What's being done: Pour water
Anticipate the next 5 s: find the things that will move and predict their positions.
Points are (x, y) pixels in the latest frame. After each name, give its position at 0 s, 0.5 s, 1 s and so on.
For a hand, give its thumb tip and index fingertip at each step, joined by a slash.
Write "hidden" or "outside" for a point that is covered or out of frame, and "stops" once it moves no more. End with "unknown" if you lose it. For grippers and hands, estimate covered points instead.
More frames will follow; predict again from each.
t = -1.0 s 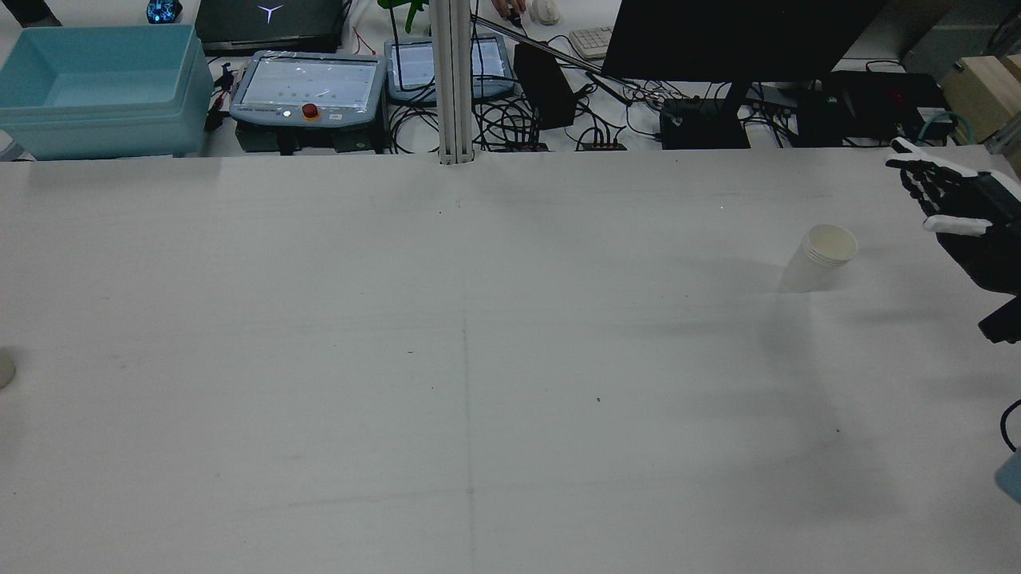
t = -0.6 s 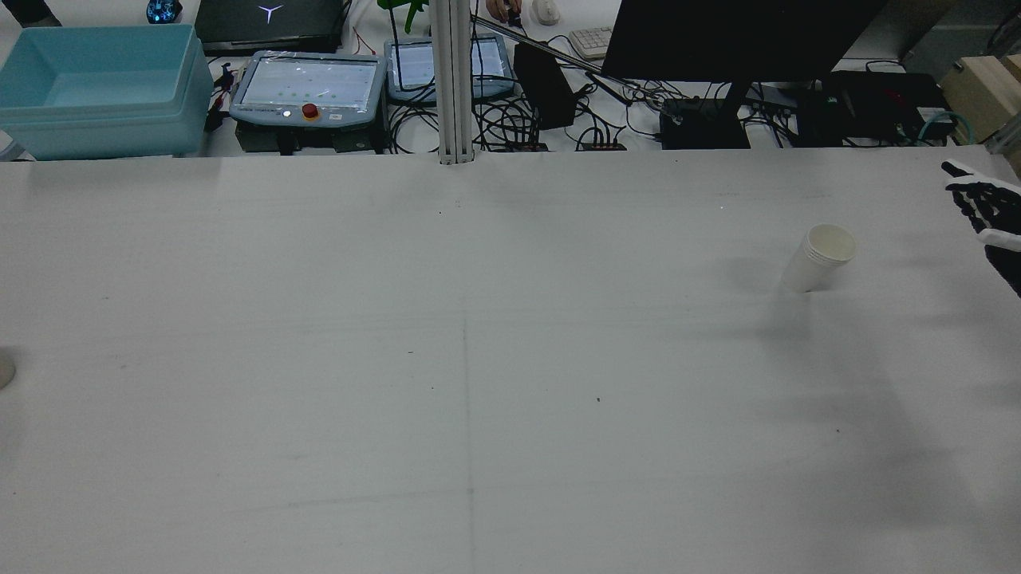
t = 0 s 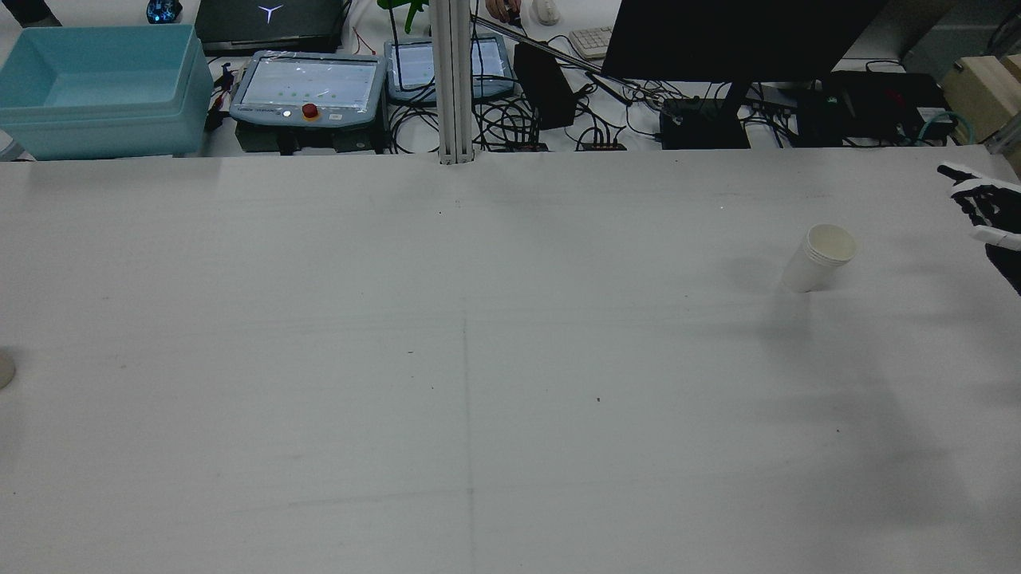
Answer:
beige mug: (3, 367) (3, 367) (3, 367) (3, 367) (3, 367) (4, 367) (5, 367) (7, 361) (15, 325) stops
right robot hand: (973, 233)/(951, 195) (972, 235)/(949, 191) (975, 237)/(948, 189) (981, 239)/(949, 190) (983, 241)/(951, 190) (985, 243)/(956, 191) (994, 248)/(961, 193) (996, 247)/(961, 192) (963, 253)/(940, 207) (921, 277)/(902, 230) (844, 287)/(833, 235)

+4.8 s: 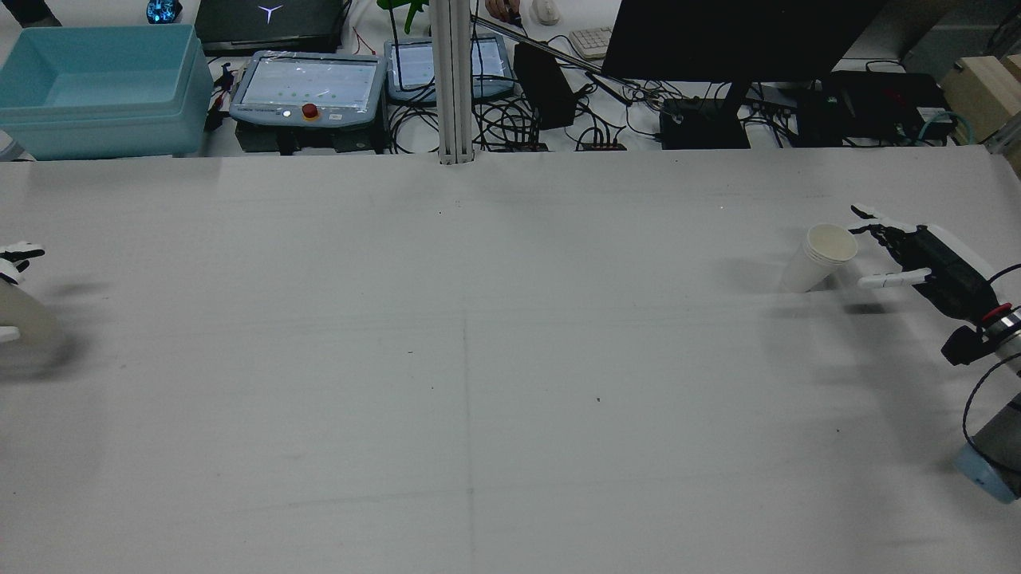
white paper cup: (818, 258) (814, 260) (795, 261) (787, 239) (779, 180) (697, 70) (600, 11) (509, 51) (556, 109) (737, 139) (859, 175)
beige mug: (16, 316) (13, 320) (11, 322) (24, 306) (79, 303) (239, 281) (348, 262) (365, 252) (359, 252) (248, 284) (100, 312)
left robot hand: (16, 333)/(19, 281) (10, 330)/(13, 281) (7, 332)/(8, 282) (28, 324)/(33, 273) (96, 330)/(107, 274) (256, 314)/(275, 259) (364, 299)/(388, 245) (382, 289)/(405, 236) (376, 288)/(400, 233) (265, 318)/(286, 262) (118, 343)/(134, 289)
right robot hand: (860, 282)/(850, 231) (812, 296)/(799, 243) (765, 293)/(759, 256) (762, 271)/(752, 251) (749, 224)/(738, 203) (677, 107)/(663, 85) (594, 52)/(575, 20) (522, 105)/(490, 54) (563, 161)/(534, 107) (709, 191)/(695, 156) (819, 216)/(807, 195)

